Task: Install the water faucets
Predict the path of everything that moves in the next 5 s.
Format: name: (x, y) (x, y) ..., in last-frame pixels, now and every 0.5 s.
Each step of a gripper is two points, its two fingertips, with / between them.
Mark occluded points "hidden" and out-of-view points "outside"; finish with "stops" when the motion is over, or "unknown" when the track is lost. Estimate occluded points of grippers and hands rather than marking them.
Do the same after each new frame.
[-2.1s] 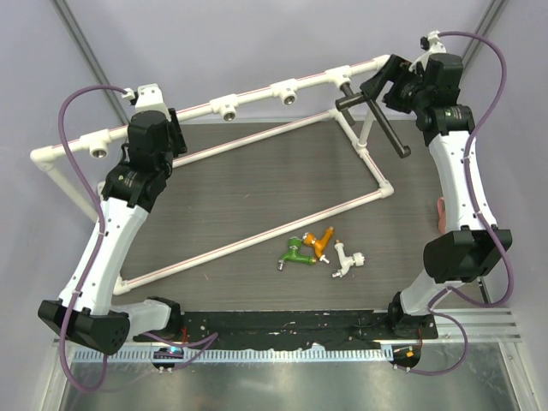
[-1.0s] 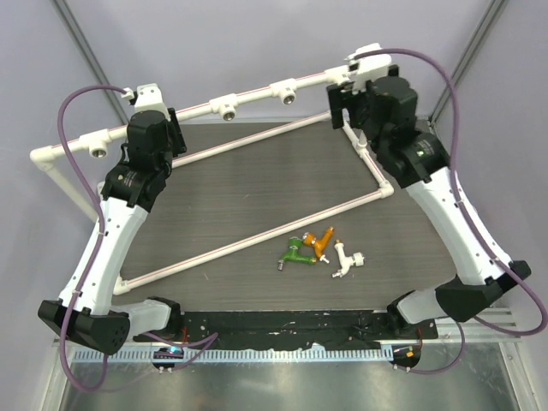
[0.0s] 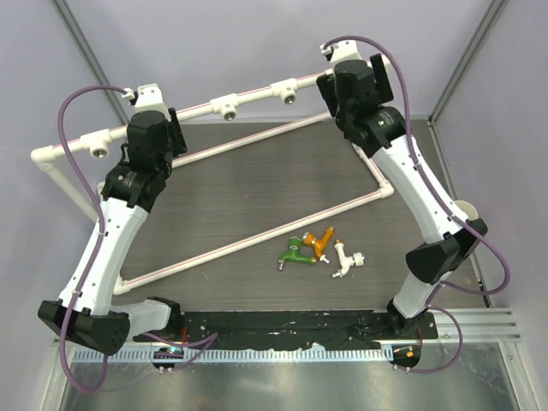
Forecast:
robot's right gripper: (347, 95)/(383, 83) (353, 91)/(378, 92) (359, 94)/(365, 98) (362, 93)/(362, 100) (374, 92)/(385, 107) (329, 99)/(365, 94) (326, 123)/(350, 104) (338, 115)/(354, 100) (348, 105)/(356, 99) (349, 97)/(360, 96) (352, 95)/(355, 100)

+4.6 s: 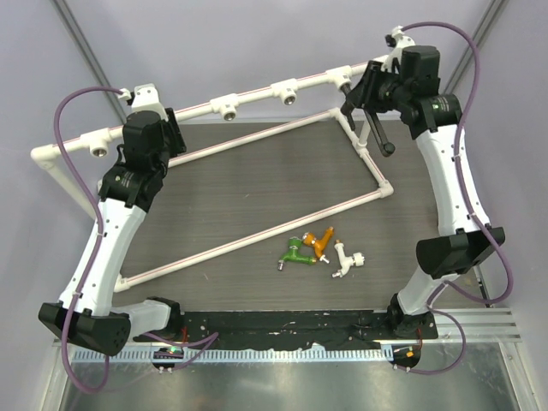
dark metal long-spout faucet: (367, 118) (369, 117) (369, 120) (369, 120) (369, 120) (369, 120) (369, 120) (367, 122) (360, 125) (354, 125) (353, 122)
robot's right gripper: (350, 97)/(360, 98) (354, 93)/(353, 100) (360, 84)/(355, 97) (371, 74)/(376, 91) (372, 86)/(401, 92) (323, 115)/(356, 96) (336, 123)/(355, 99) (357, 107)/(360, 104) (356, 108)/(358, 107) (346, 103)/(347, 104) (351, 96)/(350, 102)

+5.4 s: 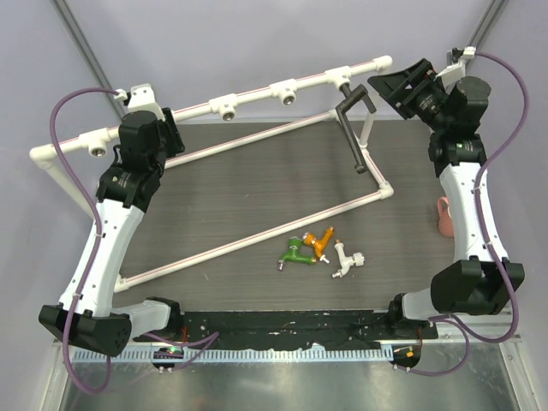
robot's right gripper: (370, 80)/(381, 92) (357, 89)/(373, 98) (345, 91)/(351, 94) (347, 91)/(348, 98) (353, 94)/(350, 102) (363, 88)/(365, 108) (384, 83)/(408, 100) (329, 97)/(369, 88) (328, 122)/(349, 103) (339, 118)/(354, 103) (345, 113)/(351, 107)

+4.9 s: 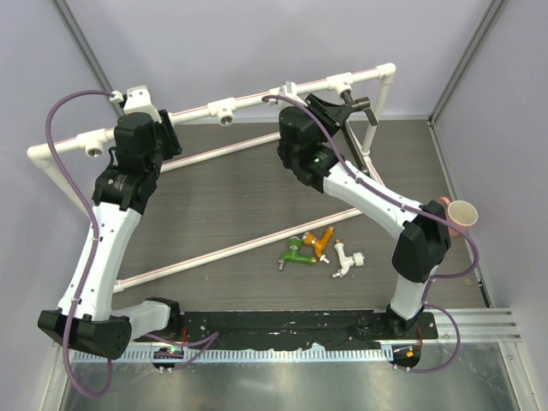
dark metal long-spout faucet: (353, 128) hidden (365, 118) (366, 120) (366, 122) (366, 124) (366, 124) (366, 124) (366, 124) (362, 126) (356, 127)
robot's right gripper: (345, 114)/(352, 107) (342, 102)/(353, 96) (352, 94)/(362, 95) (357, 95)/(357, 101) (360, 93)/(355, 104) (368, 89)/(377, 108) (339, 101)/(374, 98) (331, 122)/(360, 104) (346, 114)/(367, 99) (353, 109)/(361, 104) (348, 108)/(355, 108)

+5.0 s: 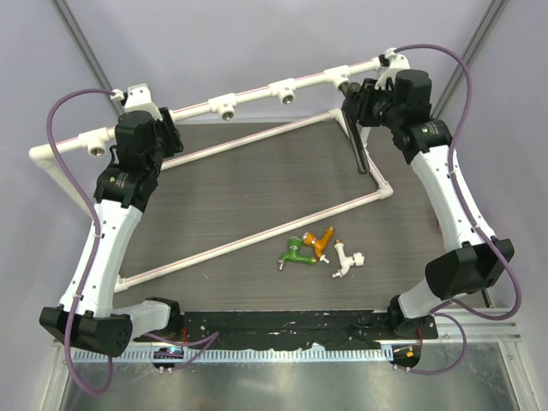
robot's right gripper: (347, 108)/(354, 108) (349, 96)/(348, 99) (364, 83)/(354, 98) (372, 80)/(390, 92) (345, 95)/(370, 99) (348, 95)/(354, 100) (355, 93)/(350, 101) (371, 85)/(354, 104) (387, 91)/(383, 113) (372, 82)/(404, 94) (324, 112)/(360, 100)

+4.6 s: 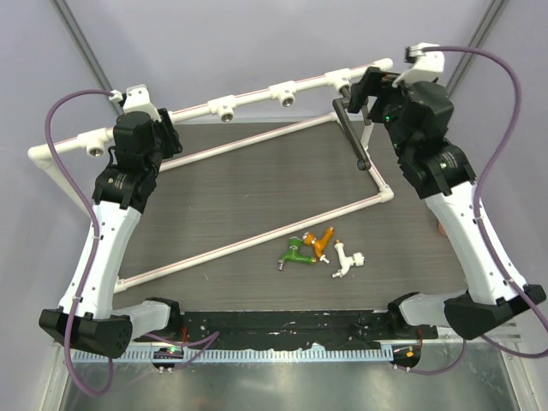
dark metal long-spout faucet: (353, 123) (353, 123) (353, 123) (353, 123) hidden (366, 122) stops
robot's right gripper: (354, 86)/(392, 91) (328, 115)/(361, 100) (340, 107)/(362, 95) (343, 103)/(354, 97) (348, 93)/(359, 92) (360, 90)/(358, 96) (366, 90)/(355, 104) (385, 85)/(389, 104) (338, 96)/(372, 92) (331, 122)/(359, 103) (347, 112)/(363, 100)

